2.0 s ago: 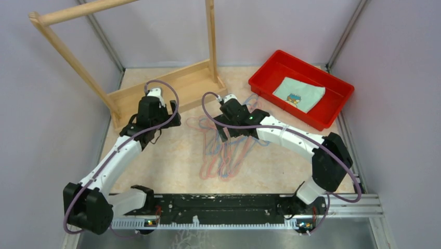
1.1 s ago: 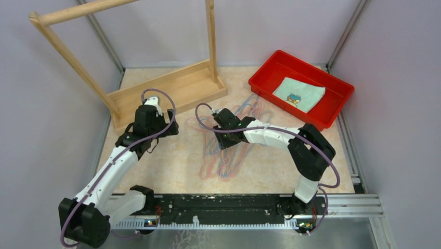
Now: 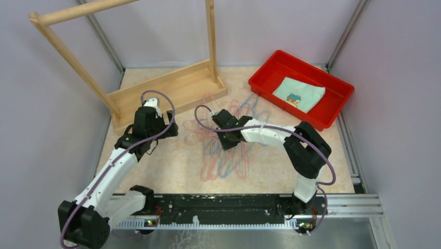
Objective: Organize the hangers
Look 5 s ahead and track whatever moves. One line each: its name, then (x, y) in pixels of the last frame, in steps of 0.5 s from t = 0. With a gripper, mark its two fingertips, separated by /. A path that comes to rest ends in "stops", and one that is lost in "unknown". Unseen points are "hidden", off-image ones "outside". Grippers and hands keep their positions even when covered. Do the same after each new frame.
pink wire hanger: (225, 135) (229, 125) (204, 75) (195, 47) (187, 34) (184, 31) (185, 28) (186, 27) (188, 27) stops
robot's right gripper: (225, 148)/(225, 148) (230, 124)/(230, 124) (205, 76)/(206, 76) (192, 46)/(192, 45) (182, 34)/(182, 34) (180, 30)/(180, 30) (181, 24)/(182, 24) (189, 21)/(192, 21) (183, 23)/(197, 27) (186, 22)/(202, 26) (217, 57)/(237, 56)

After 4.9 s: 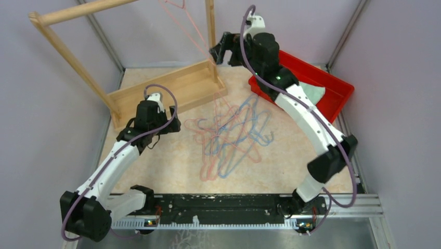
pink wire hanger: (233, 129) (233, 129) (233, 129) (233, 129) (240, 124) (242, 119) (241, 113) (237, 115) (238, 118) (235, 118) (232, 117)
pink wire hanger: (214, 140) (214, 140) (214, 140) (214, 140) (217, 138) (206, 129) (191, 120) (188, 120) (187, 122) stops
pink wire hanger: (208, 140) (208, 140) (208, 140) (208, 140) (210, 138) (194, 145) (174, 155) (171, 157) stops
blue wire hanger: (238, 131) (238, 131) (238, 131) (238, 131) (242, 133) (237, 128) (230, 121) (229, 120) (227, 113) (224, 115) (221, 117)
robot's left gripper: (161, 126)/(180, 123) (172, 138)/(189, 136) (177, 144)/(193, 141) (176, 144)/(193, 140) (178, 143)/(194, 140) (187, 133)/(202, 133) (198, 130)/(213, 132) (200, 130)/(215, 133) (200, 131)/(216, 133) (201, 131)/(216, 133) (204, 126)/(220, 129)
robot's right gripper: (210, 49)/(230, 48) (235, 116)/(245, 114) (221, 129)/(229, 126) (211, 119)/(218, 117) (217, 116)/(218, 116) (229, 80)/(229, 80) (230, 92)/(231, 92) (227, 95)/(229, 97) (222, 97)/(226, 102) (224, 106)/(224, 106) (231, 95)/(231, 95)

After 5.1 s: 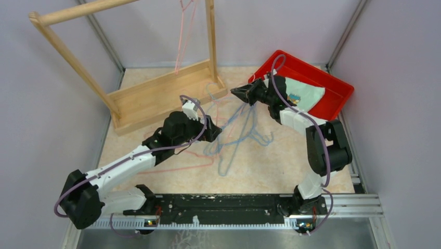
pink wire hanger: (185, 31) (185, 31) (185, 32) (183, 30) (181, 32) (191, 31) (186, 32) (193, 29) (189, 32) (194, 32) (205, 30)
pink wire hanger: (232, 116) (218, 112) (194, 116) (174, 126) (166, 103) (140, 68) (145, 33) (160, 29) (175, 32) (187, 32) (200, 32)
robot's left gripper: (205, 126)/(221, 129) (218, 132)/(218, 132) (200, 136)/(200, 136) (177, 149)/(177, 149) (171, 122)/(171, 122) (150, 98)/(150, 98) (153, 60)/(153, 60) (164, 54)/(164, 54) (175, 56)/(175, 56) (192, 55)/(192, 55) (205, 53)/(205, 53)
robot's right gripper: (231, 91)/(231, 91) (230, 84)/(230, 85) (234, 95)/(237, 105) (239, 105)/(246, 112) (239, 100)/(247, 107) (242, 97)/(249, 103) (241, 89)/(248, 96) (244, 84)/(251, 91) (248, 84)/(254, 92) stops

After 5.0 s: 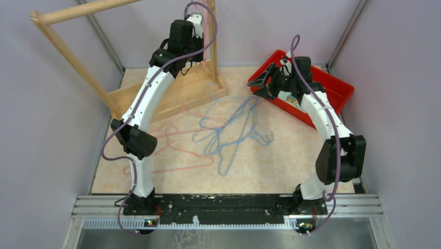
pink wire hanger: (205, 30) (213, 28) (214, 26) (208, 28) (201, 29) (206, 29) (208, 29) stops
pink wire hanger: (186, 123) (186, 123) (186, 123) (186, 123) (186, 123) (186, 123) (186, 123) (187, 124) (190, 120) (203, 112) (212, 108)
robot's left gripper: (205, 53)/(205, 53) (209, 63)/(221, 67) (193, 60)/(212, 67) (182, 77)/(202, 85) (174, 110)/(192, 116) (171, 116)/(190, 122) (174, 115)/(192, 121) (175, 117)/(192, 123) (175, 118)/(193, 124) (169, 111)/(187, 117) (167, 98)/(185, 105)
robot's right gripper: (248, 85)/(254, 92) (248, 85)/(254, 92) (248, 87)/(254, 95) (245, 103)/(253, 108) (231, 125)/(239, 126) (226, 122)/(233, 123) (221, 118)/(227, 119) (219, 124)/(222, 125) (219, 126)/(219, 126) (236, 112)/(236, 112) (245, 110)/(245, 110)

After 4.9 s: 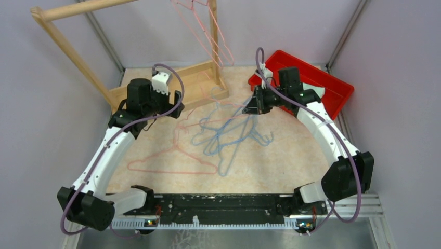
pink wire hanger: (212, 109) (210, 96) (209, 96) (209, 96) (207, 96) (185, 78) (181, 77) (179, 74) (178, 63) (176, 55) (171, 49)
pink wire hanger: (173, 159) (172, 155) (172, 155) (172, 155) (171, 157) (166, 148) (168, 153) (168, 157) (171, 167) (162, 142) (158, 152)
robot's left gripper: (165, 100)/(183, 106) (175, 104)/(189, 112) (178, 107)/(191, 115) (180, 107)/(188, 112) (189, 112)/(189, 112) (171, 97)/(171, 97) (170, 107)/(170, 107) (169, 105)/(169, 105) (168, 99)/(168, 99) (167, 93)/(167, 93) (164, 90)/(164, 90)
robot's right gripper: (243, 111)/(244, 111) (247, 98)/(247, 98) (247, 95)/(248, 94) (248, 95)/(248, 95) (251, 89)/(252, 89) (259, 106)/(273, 106) (255, 107)/(267, 108) (241, 117)/(252, 115) (213, 137)/(221, 126) (197, 137)/(205, 124) (190, 136)/(201, 125)

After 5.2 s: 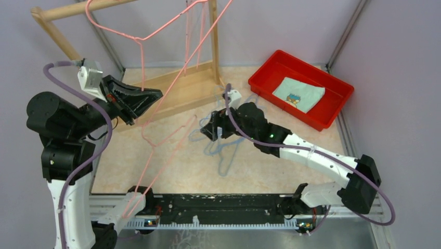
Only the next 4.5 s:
pink wire hanger: (203, 29) (202, 29) (203, 29) (204, 29) (205, 29) (208, 29) stops
pink wire hanger: (188, 32) (189, 31) (191, 31) (193, 32) (194, 31) (194, 31) (196, 31) stops
pink wire hanger: (169, 47) (166, 43) (165, 39) (165, 36) (162, 32) (156, 29) (158, 28) (161, 37) (146, 44) (135, 50)
pink wire hanger: (157, 163) (164, 158) (170, 156) (170, 149) (165, 148) (155, 145) (160, 146) (181, 146) (196, 139) (204, 133)
robot's left gripper: (161, 91)/(161, 91) (159, 91)/(159, 91) (159, 92)/(159, 92) (166, 85)/(166, 85) (164, 78)/(164, 78) (163, 75)/(163, 75) (163, 71)/(163, 71) (164, 78)/(164, 78) (148, 73)/(148, 73) (140, 95)/(140, 95)
robot's right gripper: (201, 129)/(214, 122) (204, 116)/(206, 116) (190, 121)/(186, 123) (193, 135)/(186, 133) (178, 139)/(173, 138) (150, 140)/(149, 138) (147, 134)/(147, 134) (163, 134)/(163, 133) (184, 132)/(185, 132) (192, 128)/(192, 128)

